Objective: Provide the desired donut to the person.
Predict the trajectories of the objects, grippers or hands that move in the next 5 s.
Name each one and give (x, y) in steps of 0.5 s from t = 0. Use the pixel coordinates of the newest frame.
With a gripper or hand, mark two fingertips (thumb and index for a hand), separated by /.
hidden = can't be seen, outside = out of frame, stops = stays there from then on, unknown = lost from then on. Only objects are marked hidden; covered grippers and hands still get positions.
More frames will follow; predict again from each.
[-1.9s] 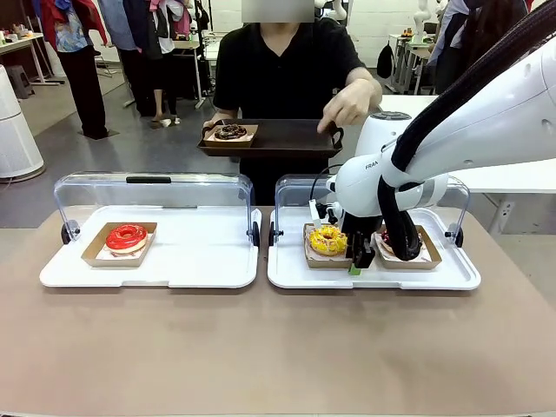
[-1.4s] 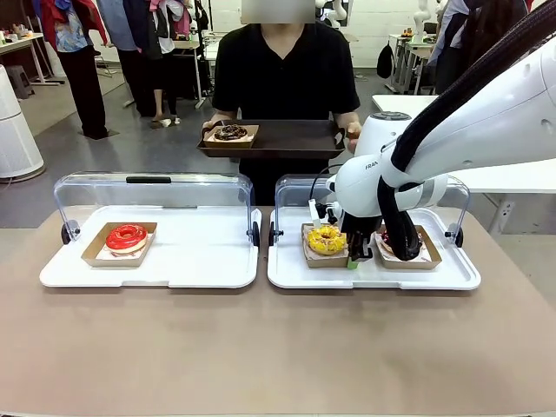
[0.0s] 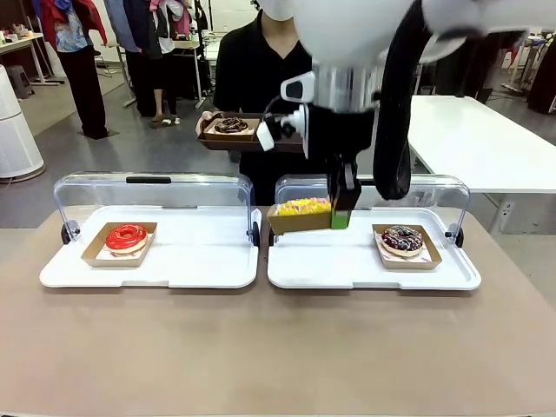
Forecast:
yellow sprinkled donut in cardboard box: (302, 217) (290, 149) (286, 144) (286, 144) (286, 144) (288, 145) (296, 148) (293, 142) (298, 150) (303, 156) (305, 159)
chocolate donut in cardboard box: (232, 129) (231, 128) (227, 131) (215, 142) (211, 158) stops
dark serving tray with handles: (272, 133) (271, 132) (269, 135) (262, 147) (262, 160) stops
robot gripper: (340, 228)/(335, 215) (323, 162)/(321, 154) (319, 157)/(318, 149) (319, 157)/(318, 149) (319, 157)/(318, 149) (320, 157)/(319, 150) (325, 158)/(322, 150) (319, 152)/(317, 145) (322, 158)/(320, 149) (326, 162)/(323, 151) (329, 163)/(323, 151)
hand on the left: (208, 116)/(200, 129) (207, 115)/(198, 129) (205, 115)/(195, 128) (192, 127)/(182, 137) (186, 138)/(175, 149) stops
hand on the right: (342, 121)/(346, 133) (342, 119)/(347, 133) (339, 121)/(344, 136) (336, 131)/(345, 149) (338, 142)/(347, 162) (338, 143)/(348, 164) (341, 141)/(349, 161) stops

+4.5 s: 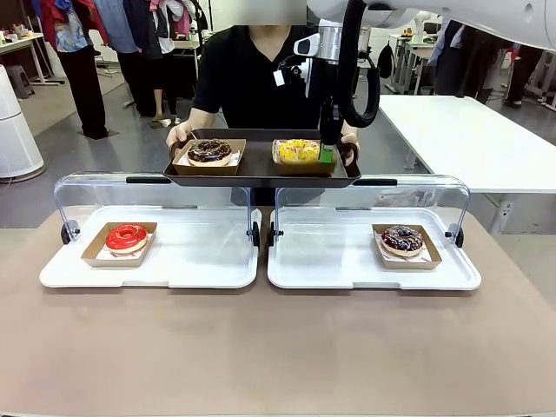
yellow sprinkled donut in cardboard box: (303, 156) (305, 159) (305, 158) (303, 157) (304, 155) (317, 142) (350, 129) (380, 115) (409, 101) (432, 105) (453, 113)
chocolate donut in cardboard box: (209, 156) (210, 158) (210, 156) (209, 156) (211, 154) (230, 142) (282, 134) (341, 125) (401, 116) (439, 121) (472, 129)
dark serving tray with handles: (263, 158) (264, 159) (264, 158) (262, 157) (263, 155) (279, 145) (319, 135) (359, 123) (399, 111) (427, 115) (453, 122)
robot gripper: (326, 162)/(323, 151) (329, 163)/(323, 151) (330, 162)/(323, 149) (367, 146)/(357, 132) (437, 149)/(422, 133) (441, 177)/(429, 156) (441, 177)/(428, 156) (460, 153)/(443, 131) (484, 122)/(461, 99) outside outside
hand on the left: (183, 137)/(172, 148) (184, 138)/(173, 149) (184, 137)/(173, 148) (182, 137)/(171, 148) (183, 136)/(171, 146) (200, 128)/(191, 141) (246, 126)/(248, 141) (309, 121)/(313, 135) (376, 117)/(379, 128) (420, 123)/(423, 134) (458, 133)/(462, 142)
hand on the right: (342, 140)/(349, 160) (343, 141)/(350, 162) (342, 140)/(349, 160) (340, 139)/(347, 160) (339, 138)/(346, 158) (345, 129)/(353, 146) (361, 116)/(370, 125) (372, 104)/(382, 108) (382, 92)/(393, 93) (398, 95)/(410, 96) (415, 102)/(428, 104)

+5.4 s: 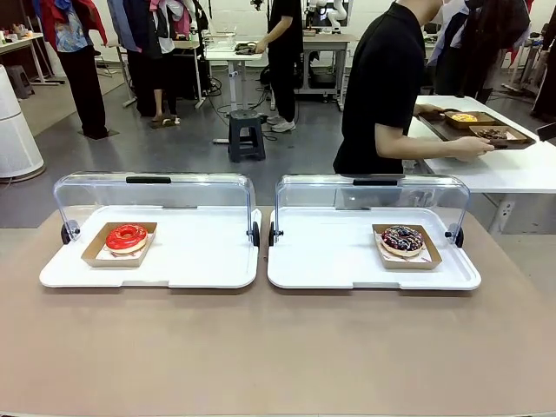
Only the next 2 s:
yellow sprinkled donut in cardboard box: (469, 120) (470, 134) stops
chocolate donut in cardboard box: (498, 136) (496, 151) stops
dark serving tray with handles: (473, 129) (476, 143) stops
hand on the left: (489, 141)/(493, 149) (495, 157)/(498, 164) (491, 161)/(493, 168) stops
hand on the right: (428, 108)/(443, 110) (435, 123)/(446, 126) stops

